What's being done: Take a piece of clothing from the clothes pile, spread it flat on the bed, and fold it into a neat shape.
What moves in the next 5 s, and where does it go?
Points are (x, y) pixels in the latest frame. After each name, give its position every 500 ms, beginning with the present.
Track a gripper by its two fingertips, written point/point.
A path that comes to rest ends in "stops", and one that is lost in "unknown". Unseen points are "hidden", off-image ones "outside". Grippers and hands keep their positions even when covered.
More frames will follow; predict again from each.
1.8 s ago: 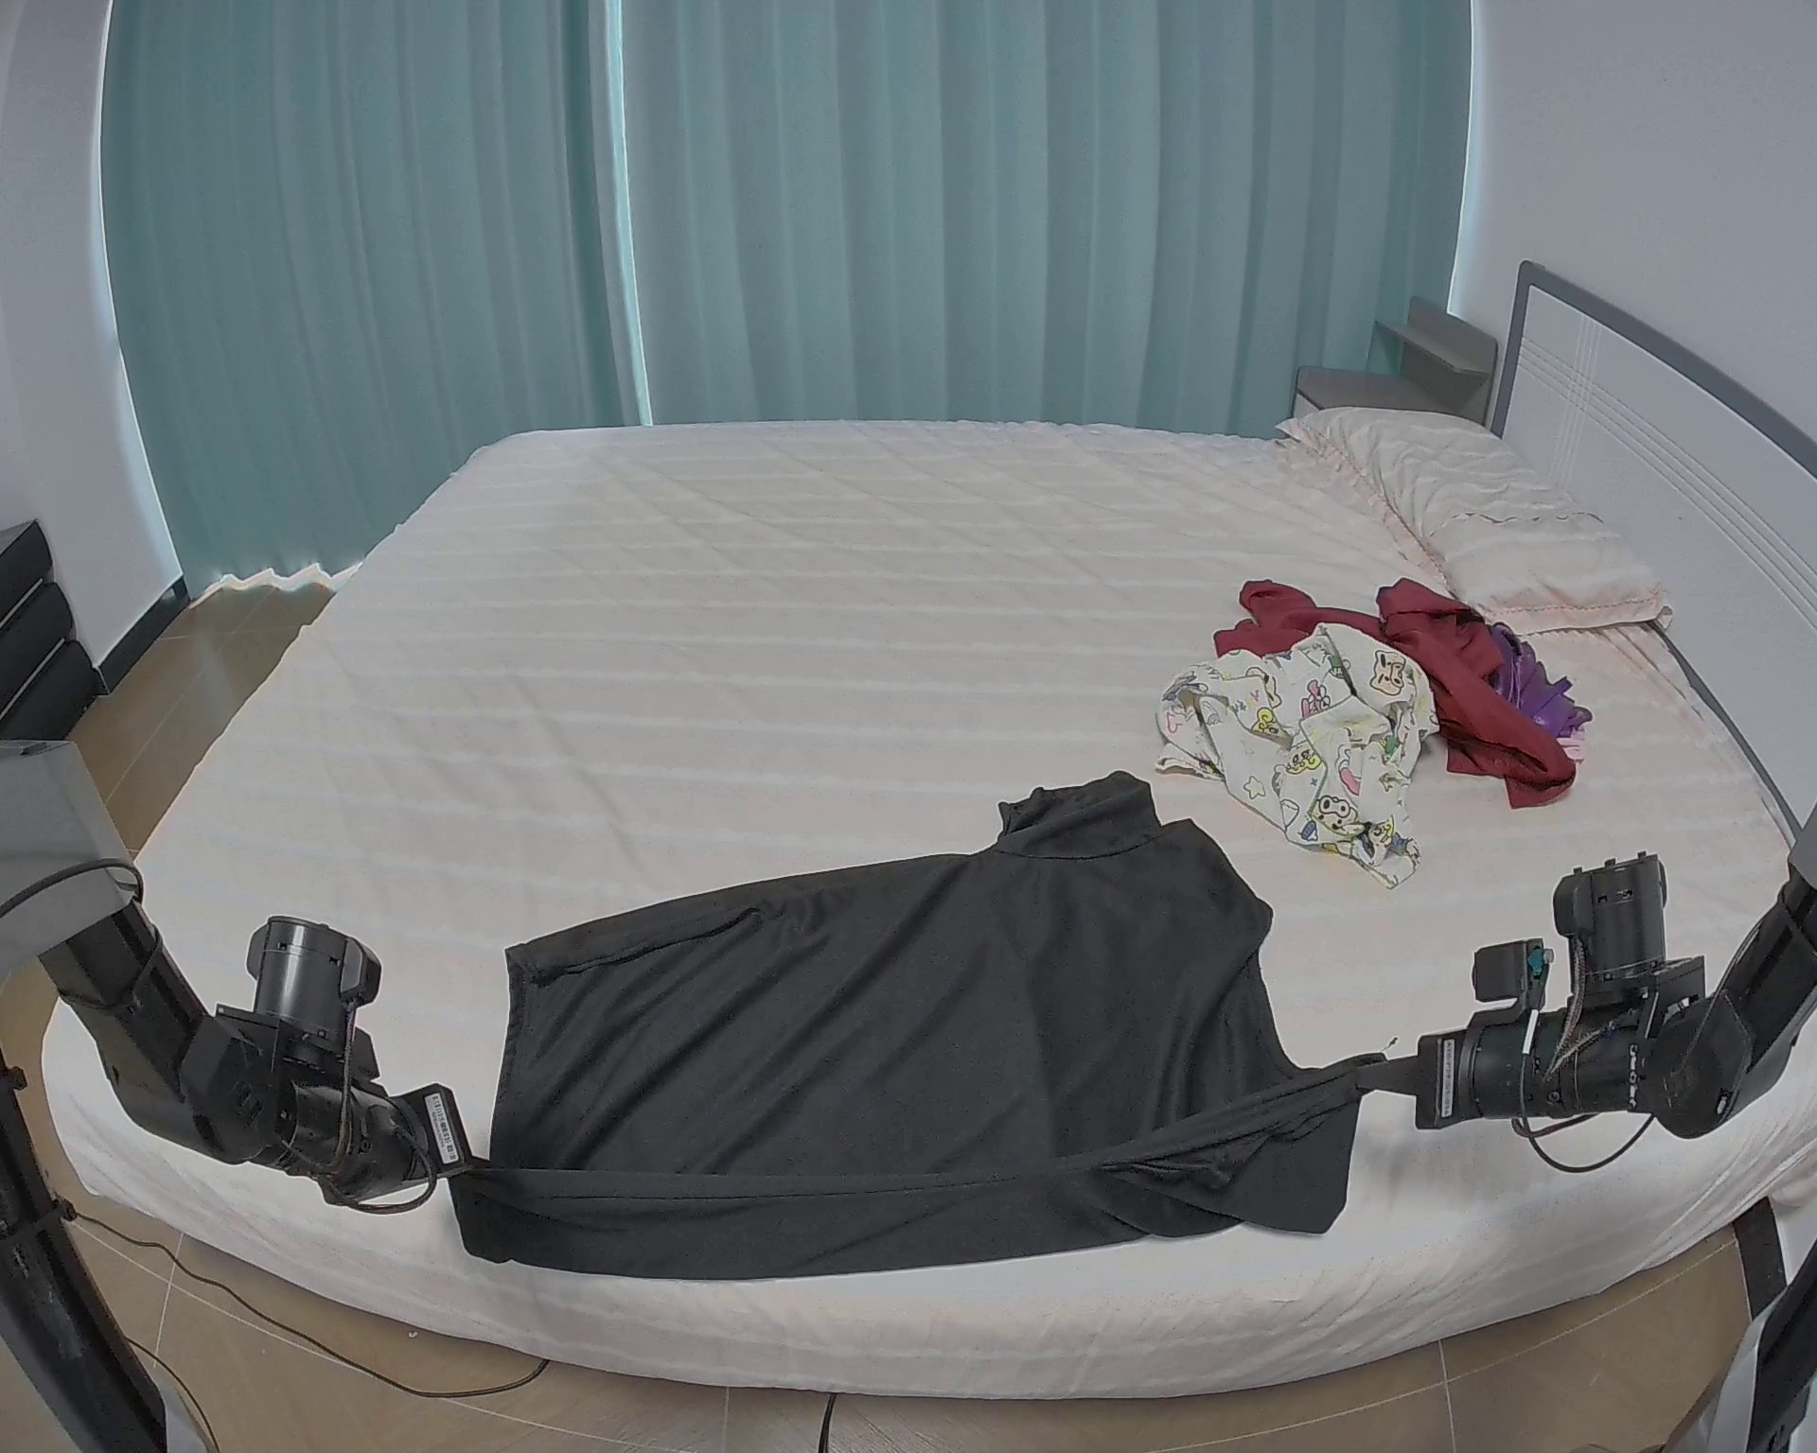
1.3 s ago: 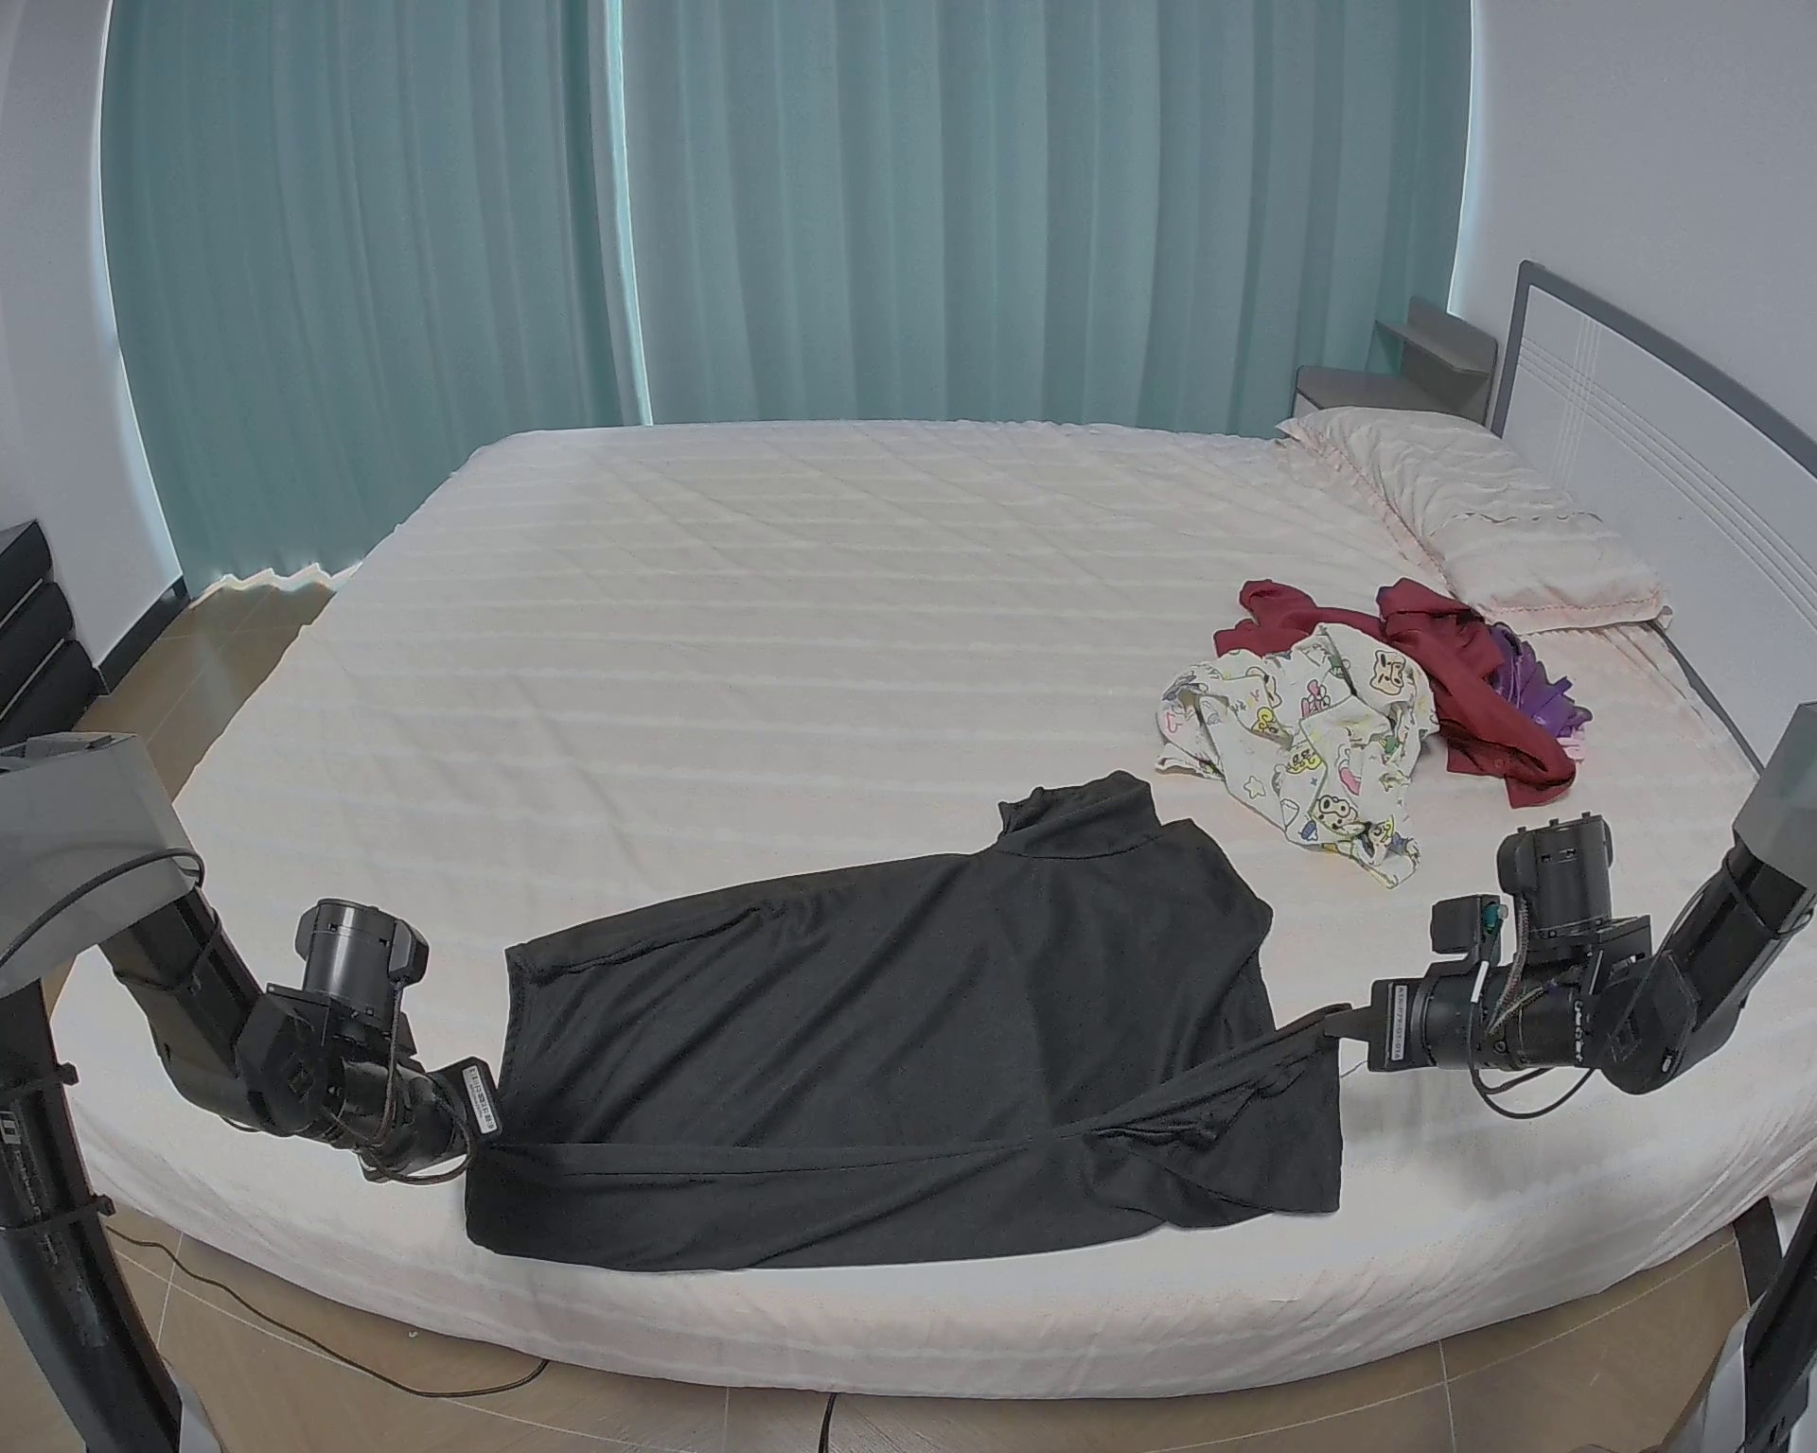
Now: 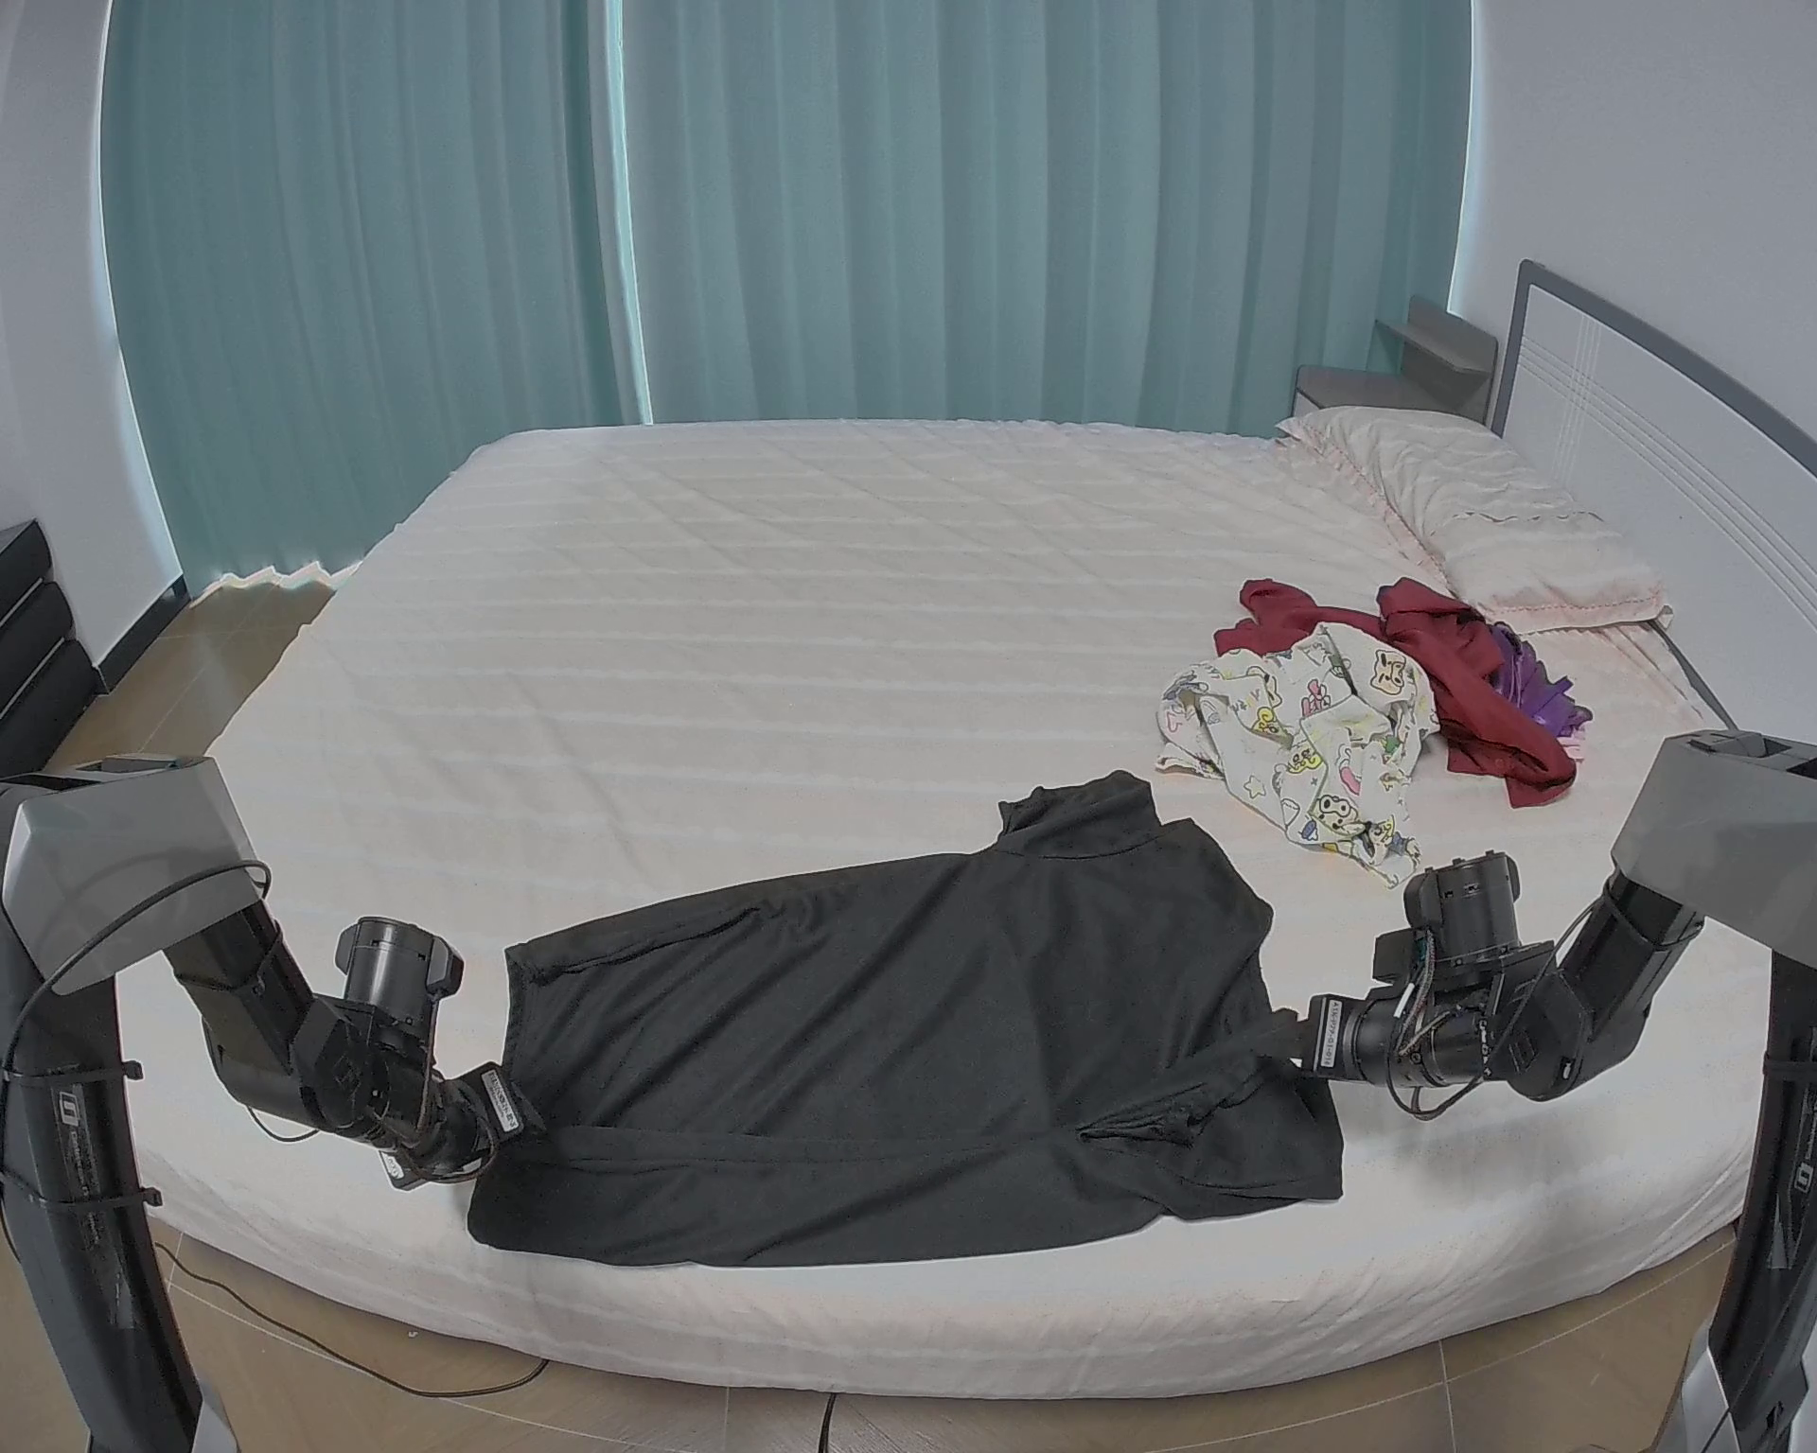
robot's left gripper: (458, 1162)/(536, 1126) (447, 1171)/(542, 1102) (475, 1179)/(559, 1092) (478, 1187)/(562, 1101) (477, 1191)/(562, 1105) stops
robot's right gripper: (1263, 1041)/(1318, 1050) (1237, 962)/(1317, 1034) (1215, 957)/(1299, 1027) (1245, 1022)/(1259, 1032) (1270, 992)/(1274, 996) (1304, 1036)/(1309, 1039) (1295, 1081)/(1355, 1107) (1251, 1062)/(1363, 1108) (1213, 1097)/(1321, 1149) (1240, 1101)/(1297, 1131) (1282, 1101)/(1288, 1104)

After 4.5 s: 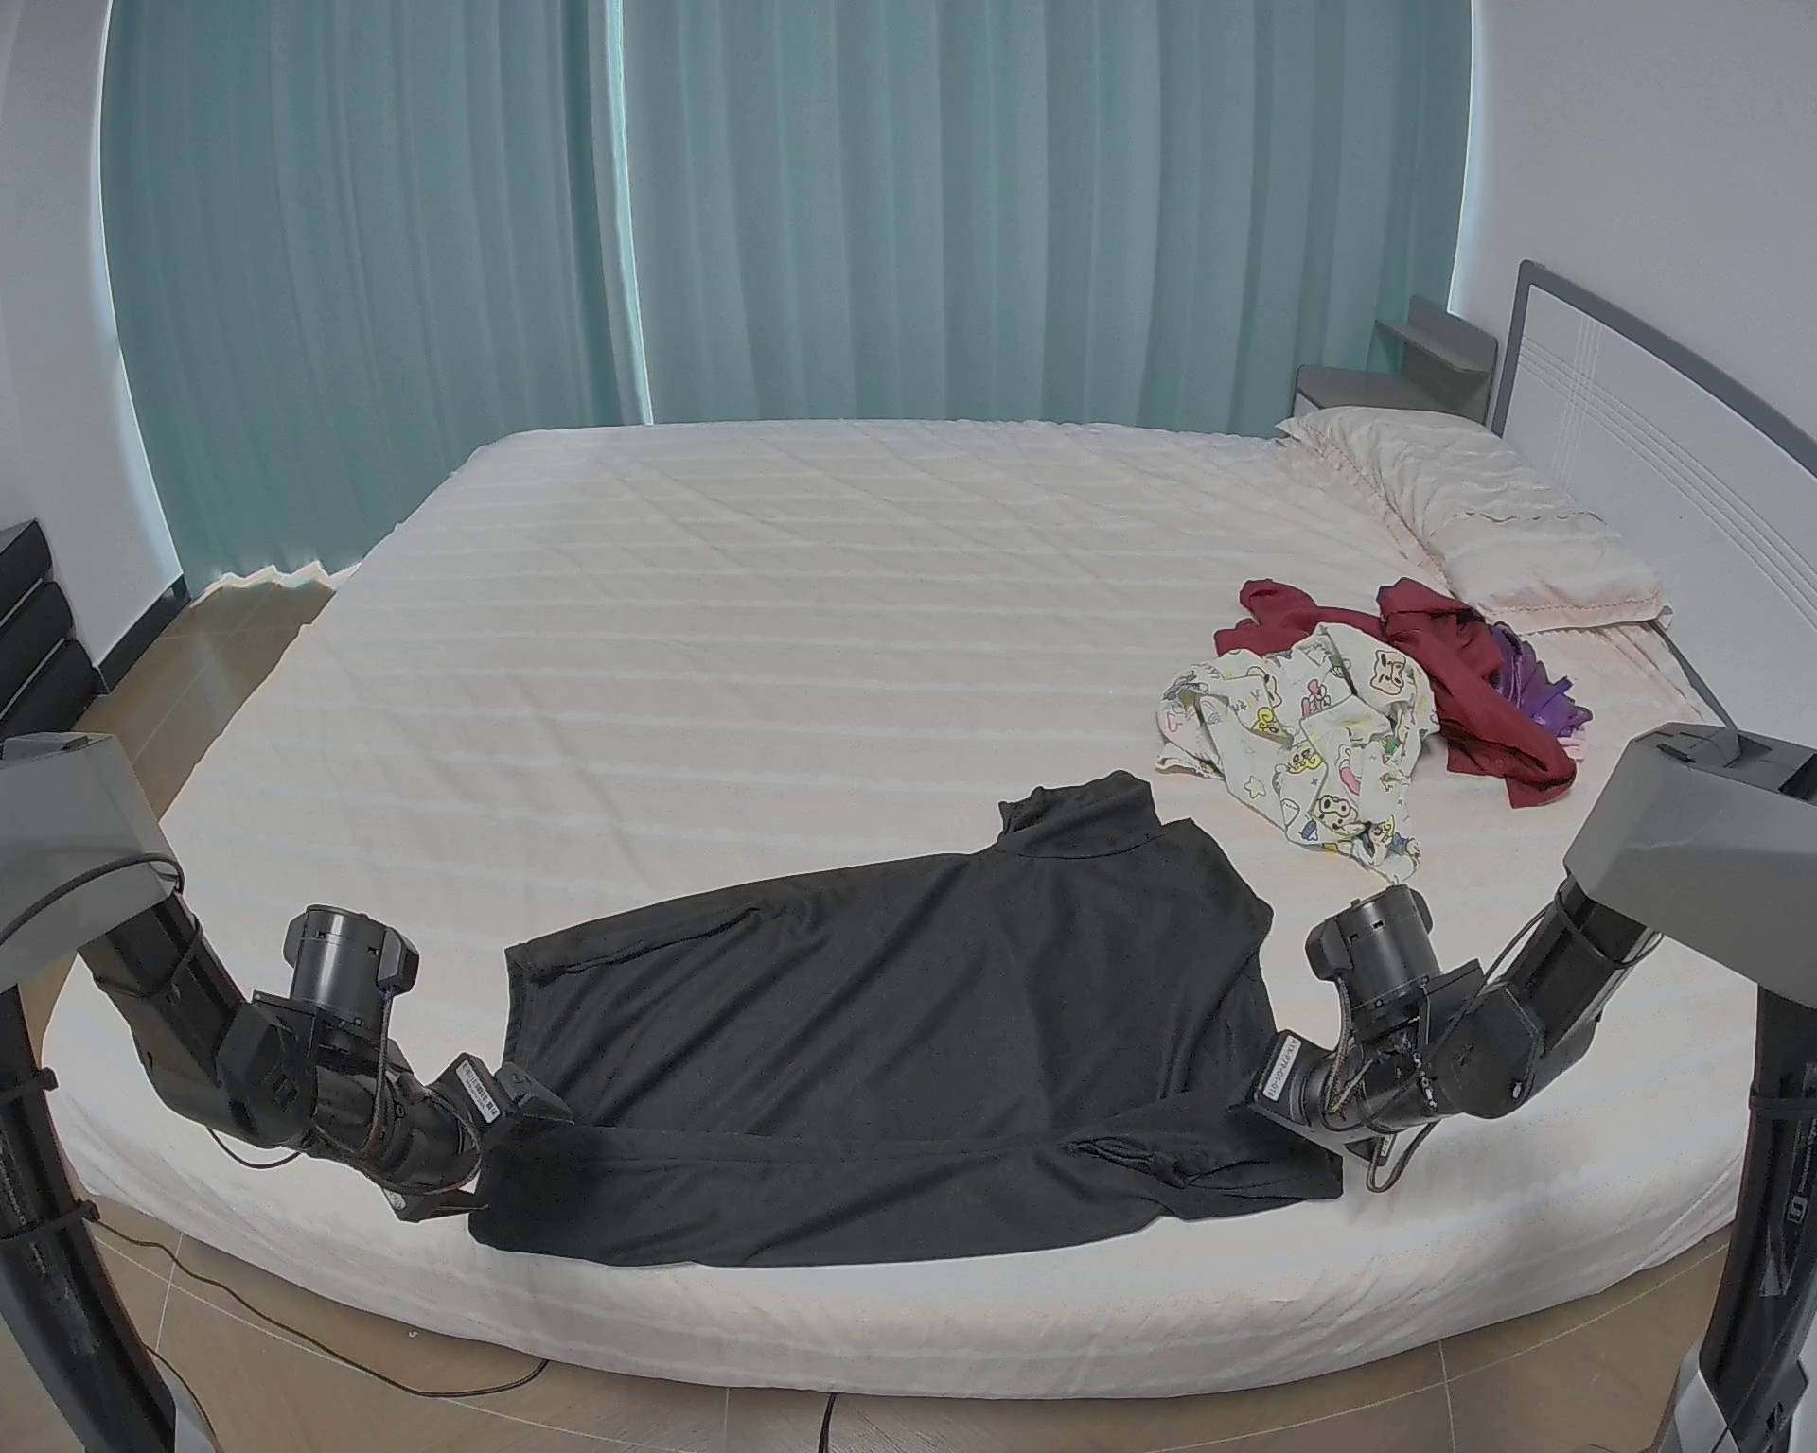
robot's left gripper: (478, 1199)/(565, 1115) (478, 1199)/(565, 1116) (478, 1200)/(564, 1116) (478, 1200)/(565, 1116) (478, 1204)/(565, 1121) (467, 1186)/(553, 1103) (467, 1139)/(559, 1070) (493, 1128)/(532, 1104) (482, 1116)/(487, 1112) stops
robot's right gripper: (1240, 1101)/(1297, 1131) (1282, 1101)/(1288, 1104) (1287, 1029)/(1293, 1033) (1304, 1086)/(1310, 1090) (1286, 1140)/(1344, 1162) (1238, 1075)/(1353, 1120) (1223, 1078)/(1329, 1110) (1226, 1074)/(1329, 1107) (1211, 1064)/(1313, 1093) (1227, 1069)/(1289, 1086) (1276, 1041)/(1281, 1043)

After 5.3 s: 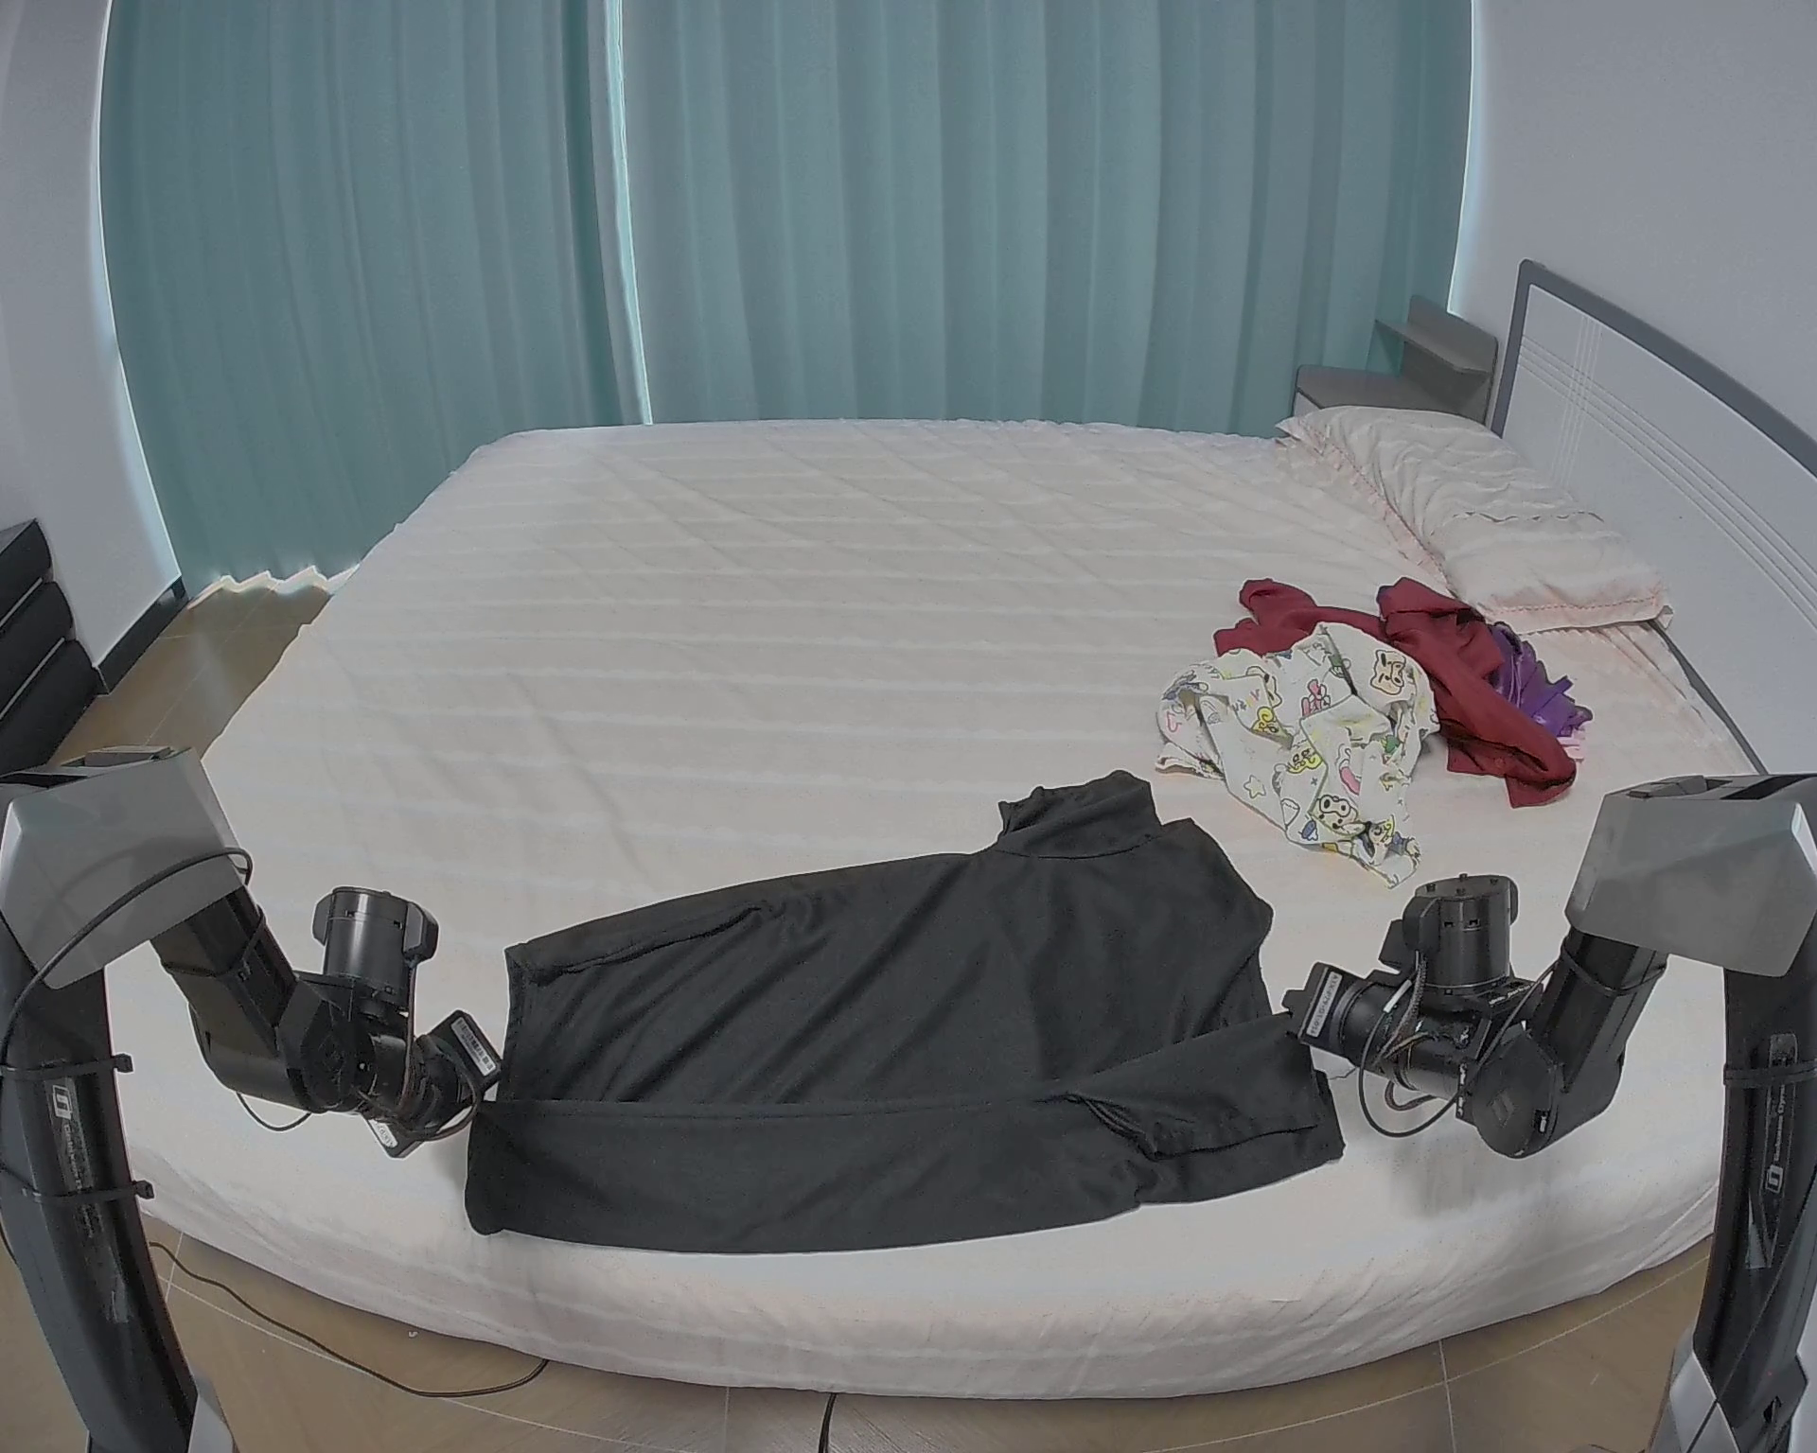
robot's left gripper: (471, 1095)/(476, 1091) (480, 1083)/(485, 1079) (457, 1110)/(512, 1066) (456, 1134)/(538, 1061) stops
robot's right gripper: (1290, 994)/(1295, 996) (1288, 985)/(1293, 987) (1233, 979)/(1304, 1006) (1218, 972)/(1297, 1042) (1204, 1042)/(1288, 1111) (1199, 1037)/(1277, 1099) (1257, 1056)/(1262, 1060) (1248, 1035)/(1254, 1040) (1248, 1021)/(1254, 1026) (1261, 1060)/(1276, 1069) (1213, 1066)/(1322, 1125)

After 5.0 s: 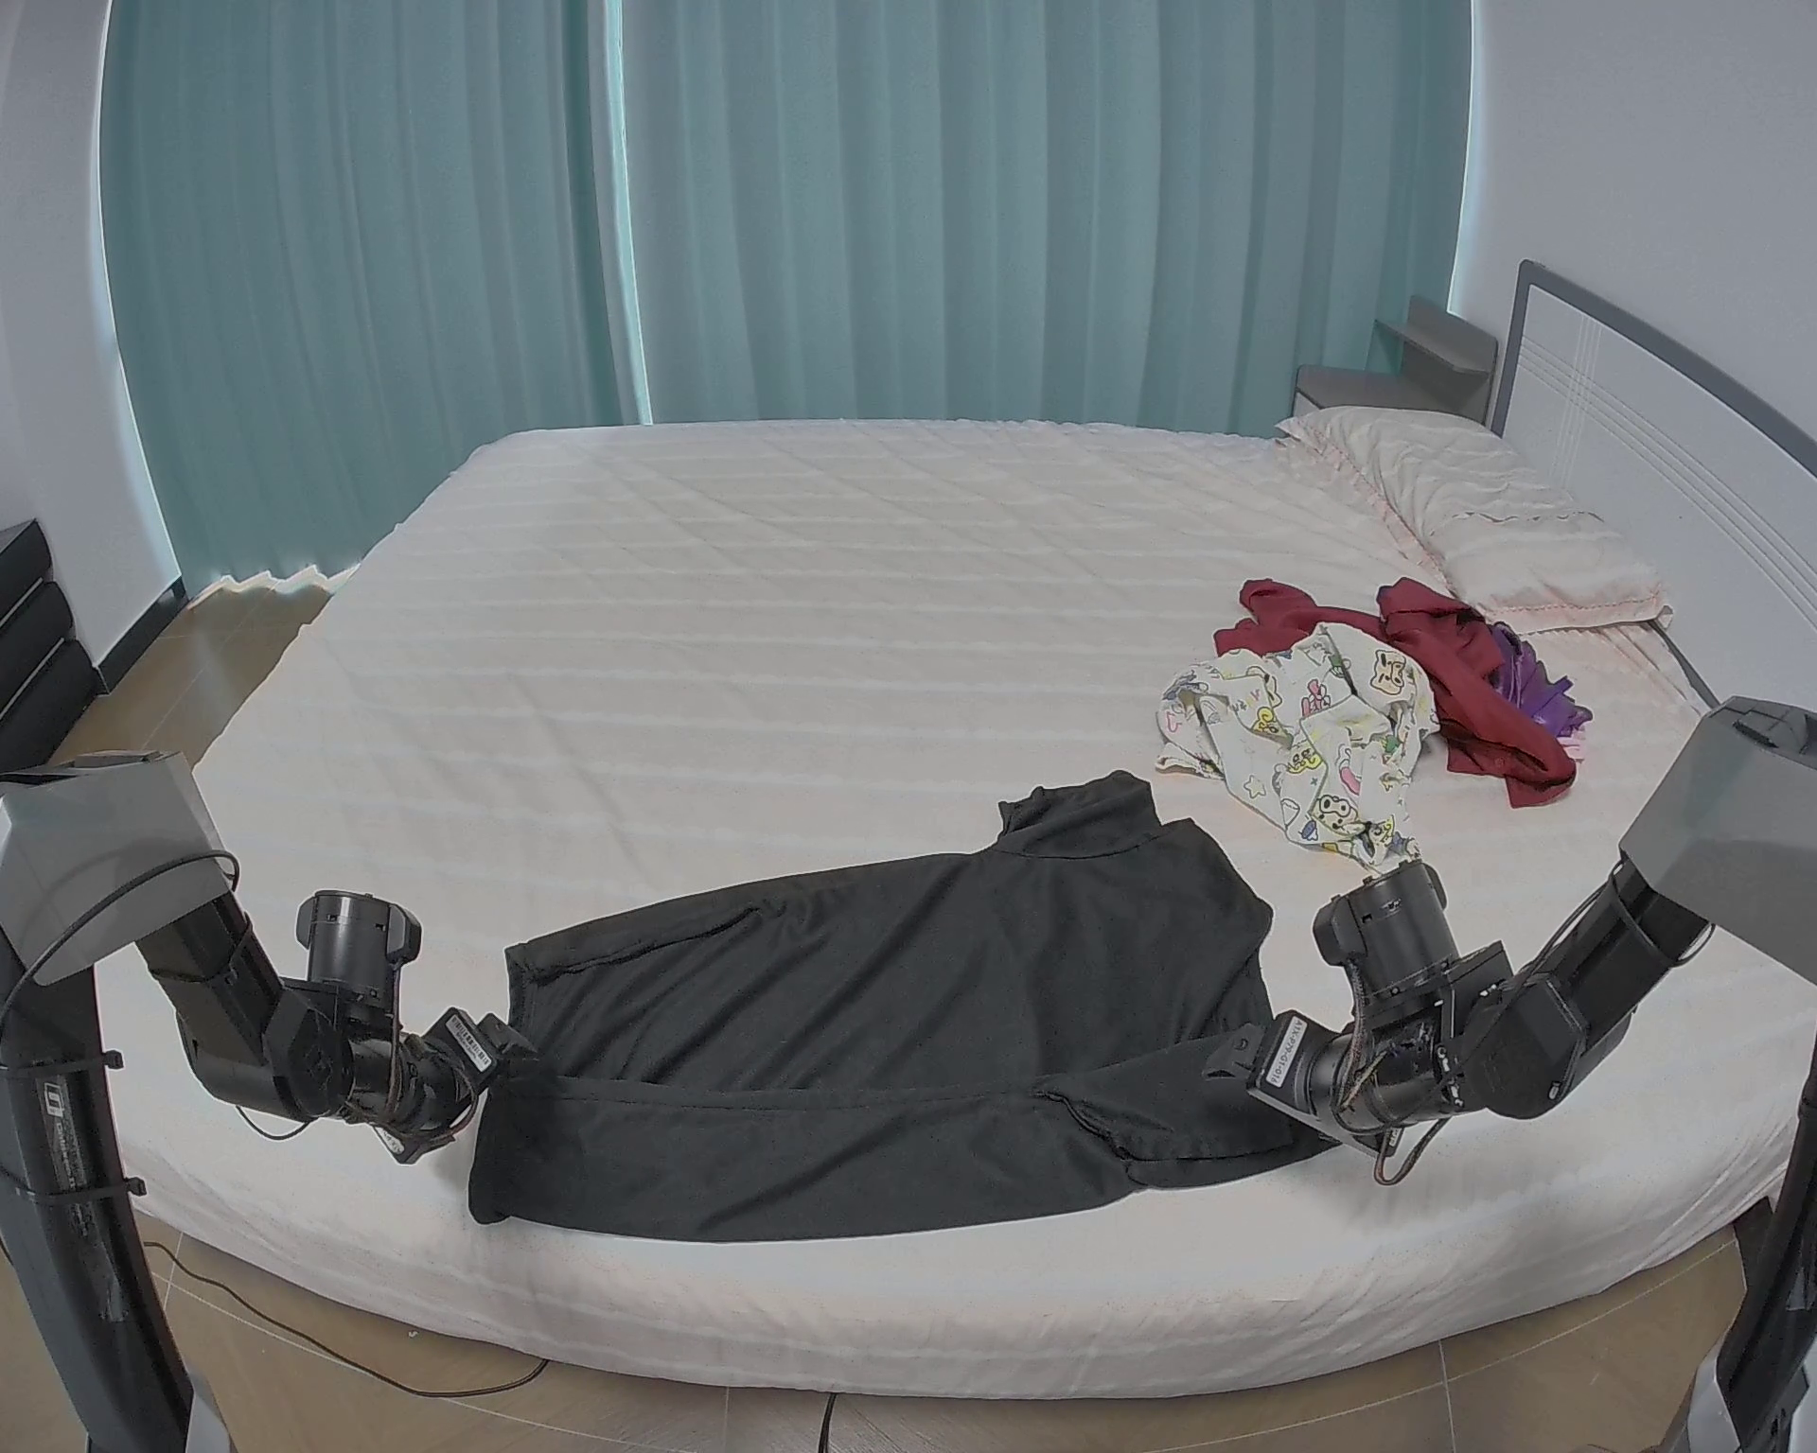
black T-shirt: (917, 1036) (917, 1036) (917, 1036) (917, 1036) (917, 1036) (917, 1036) (917, 1036) (917, 1036) (917, 1036) (918, 1066) (920, 1121)
robot's left gripper: (450, 1134)/(528, 1054) (451, 1121)/(533, 1046) (465, 1123)/(549, 1051) (465, 1129)/(551, 1059) (498, 1102)/(503, 1098) (498, 1103)/(503, 1099) (498, 1104)/(503, 1100) (474, 1120)/(528, 1079) (420, 1100)/(507, 1031) (410, 1082)/(497, 1012) (412, 1081)/(499, 1011)
robot's right gripper: (1213, 1066)/(1322, 1125) (1203, 1022)/(1304, 1075) (1184, 1020)/(1284, 1063) (1193, 1026)/(1291, 1069) (1199, 1017)/(1294, 1061) (1235, 1032)/(1257, 1042) (1264, 1014)/(1269, 1016) (1231, 1006)/(1303, 1043) (1275, 953)/(1360, 1010) stops

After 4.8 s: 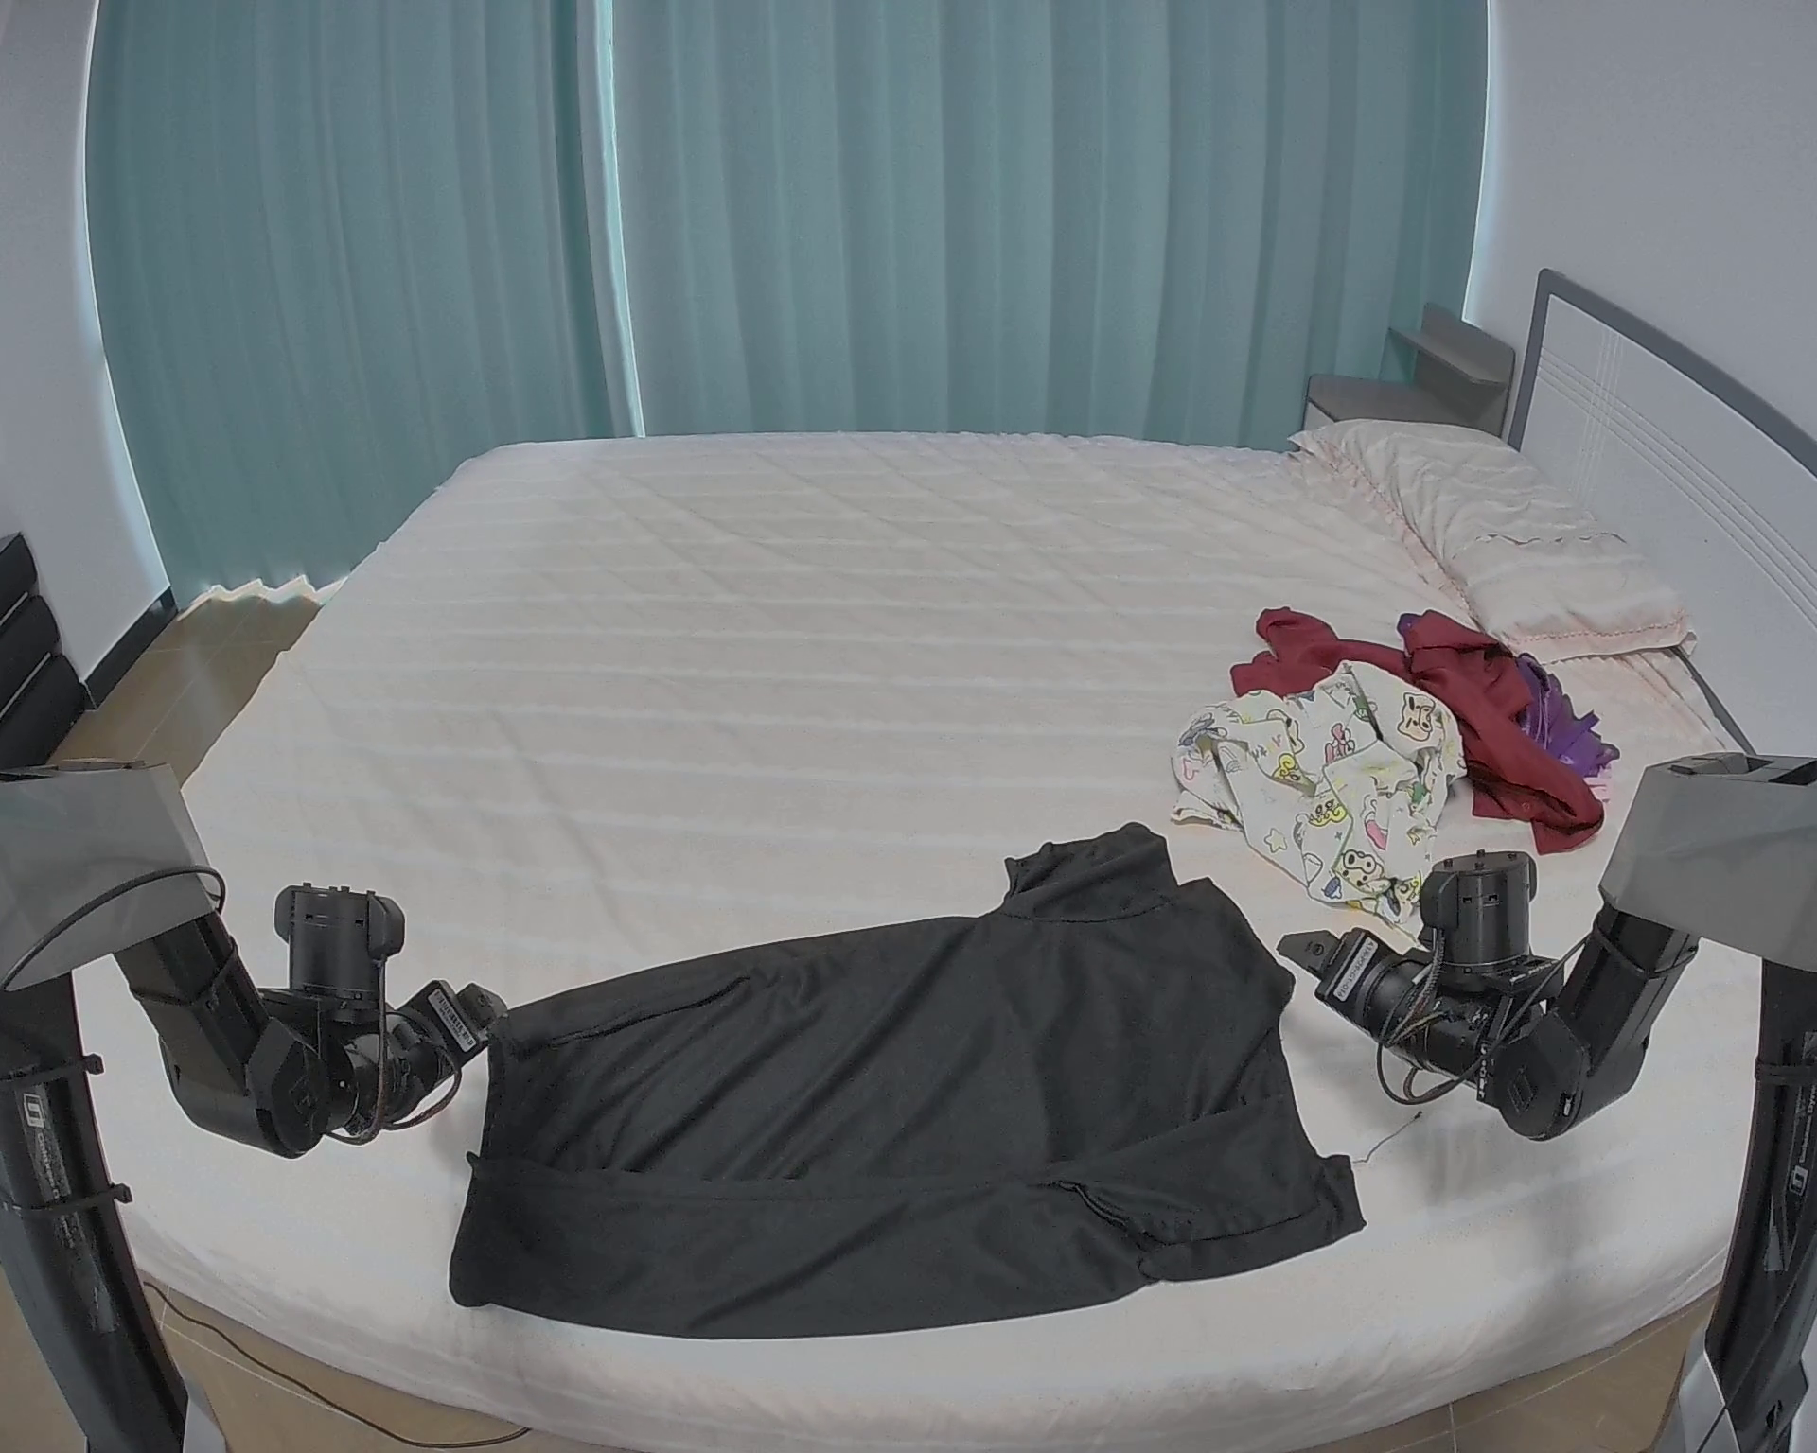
black T-shirt: (920, 1112) (920, 1135) (948, 1135) (955, 1165) (960, 1184) stops
robot's left gripper: (410, 1080)/(497, 1010) (412, 1085)/(498, 1015) (412, 1089)/(498, 1019) (415, 1092)/(500, 1022) (470, 1117)/(559, 1050) (490, 1076)/(580, 1006) (550, 1126)/(652, 1067) (548, 1131)/(653, 1082) (485, 1023)/(574, 960) (461, 1020)/(541, 953) (478, 1034)/(563, 986)
robot's right gripper: (1287, 944)/(1370, 1006) (1284, 949)/(1368, 1011) (1284, 952)/(1368, 1014) (1280, 956)/(1365, 1017) (1271, 962)/(1357, 1021) (1269, 968)/(1355, 1027) (1266, 972)/(1352, 1031) (1266, 974)/(1351, 1033) (1266, 975)/(1352, 1033) (1264, 976)/(1351, 1033) (1229, 986)/(1322, 1023)

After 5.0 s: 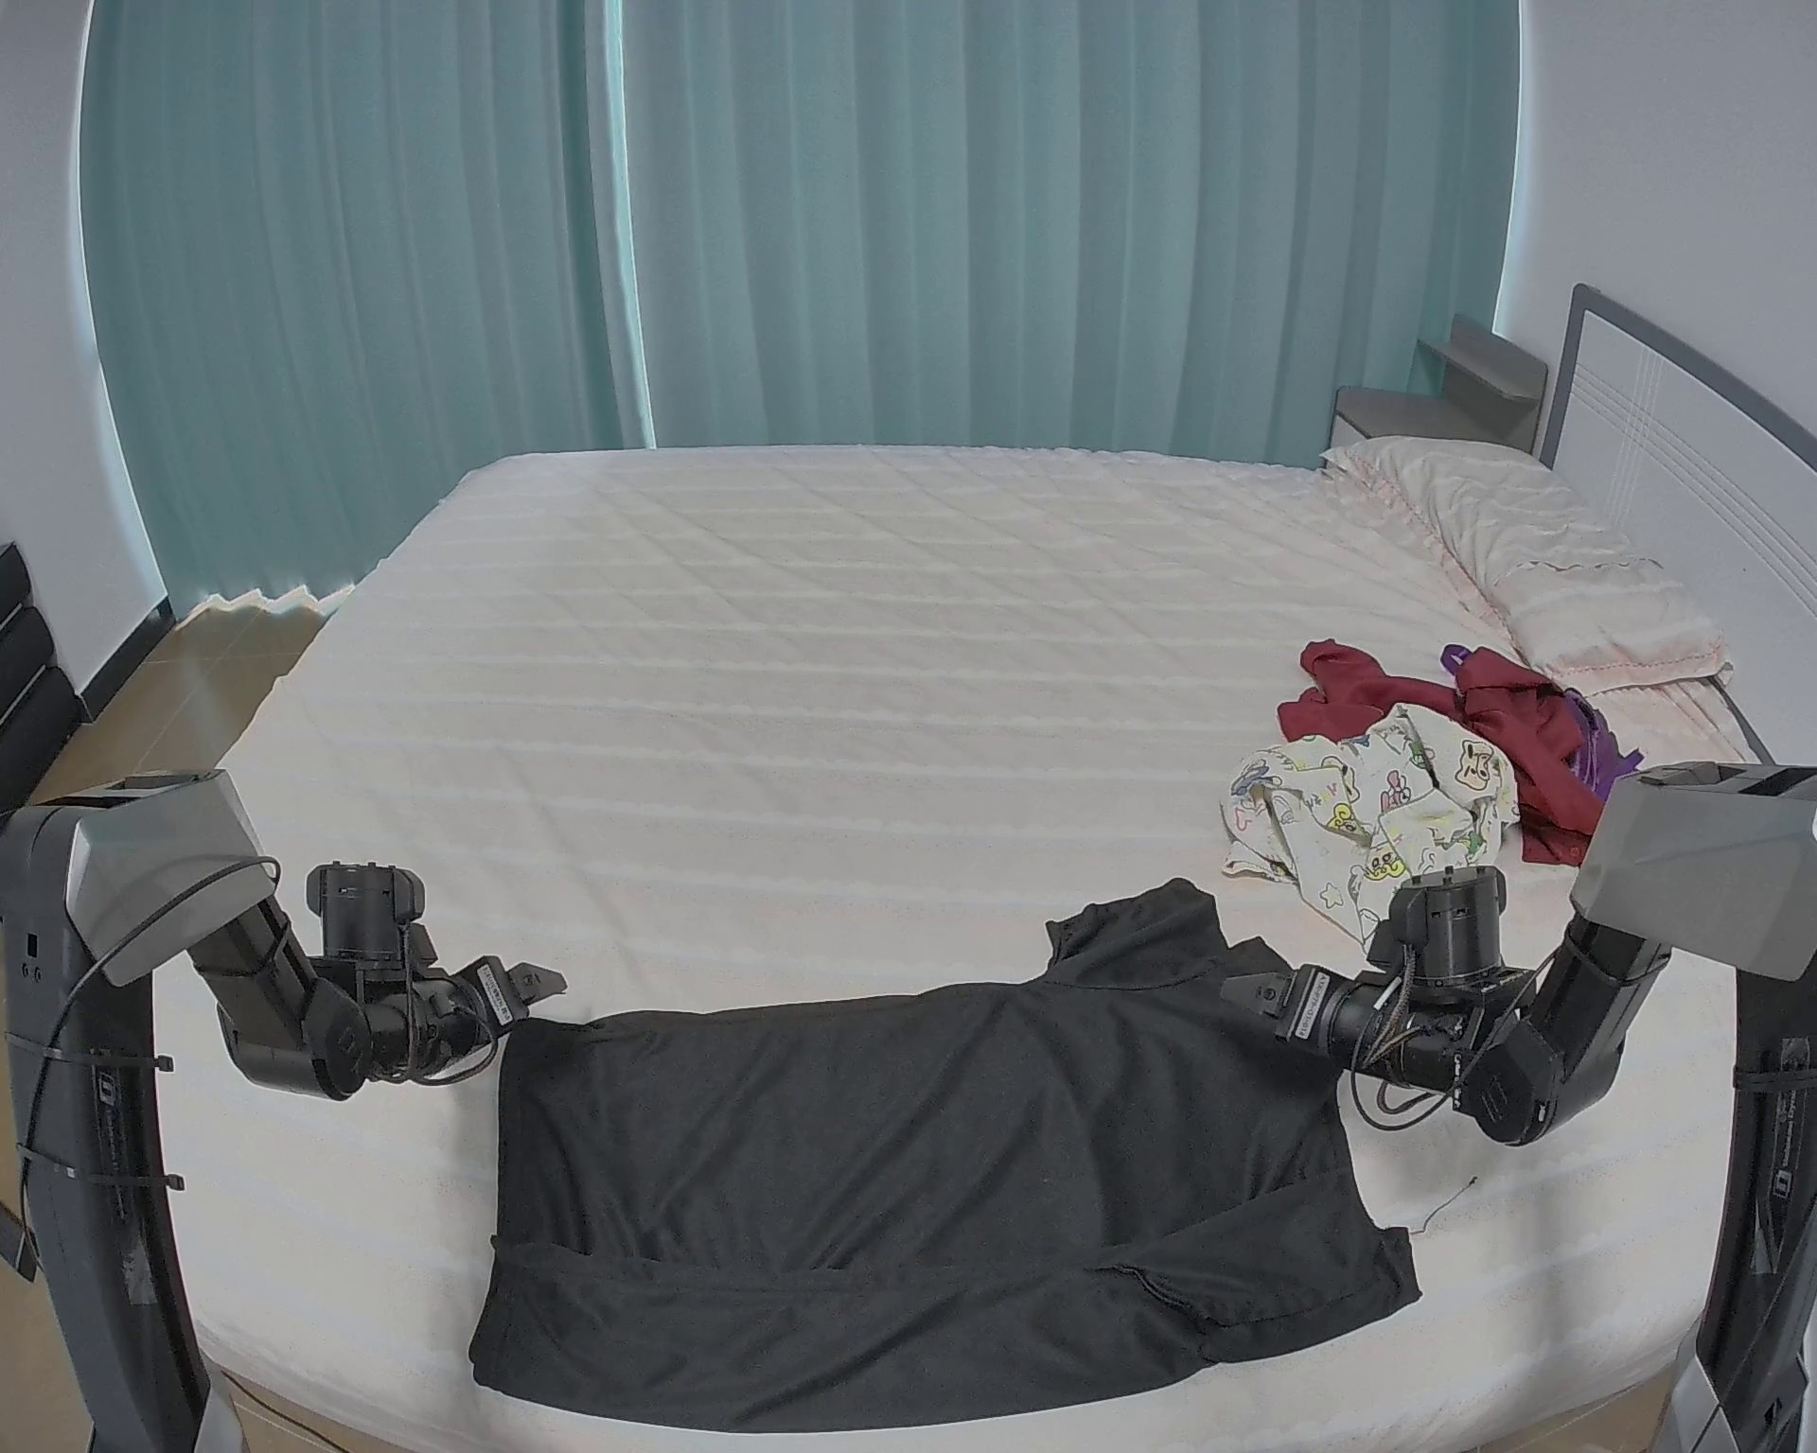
black T-shirt: (948, 1181) (948, 1181) (947, 1182) (945, 1183) (945, 1183) (943, 1176) (940, 1166) (935, 1171) (934, 1197) (938, 1215) (944, 1229)
robot's left gripper: (478, 1034)/(563, 986) (518, 1038)/(591, 1010) (522, 1024)/(528, 1021) (515, 1012)/(521, 1008) (517, 1018)/(523, 1015) (506, 991)/(512, 987) (492, 984)/(498, 980) (479, 969)/(486, 966) (465, 1015)/(472, 1012) (470, 1125)/(477, 1123) (444, 1206)/(530, 1201)
robot's right gripper: (1229, 986)/(1322, 1023) (1200, 959)/(1293, 995) (1189, 922)/(1284, 946) (1161, 924)/(1256, 939) (1208, 930)/(1214, 931) (1243, 887)/(1249, 889) (1261, 889)/(1267, 891) (1275, 912)/(1281, 914) (1293, 970)/(1299, 971) (1303, 1076)/(1309, 1077) (1275, 1128)/(1316, 1131)

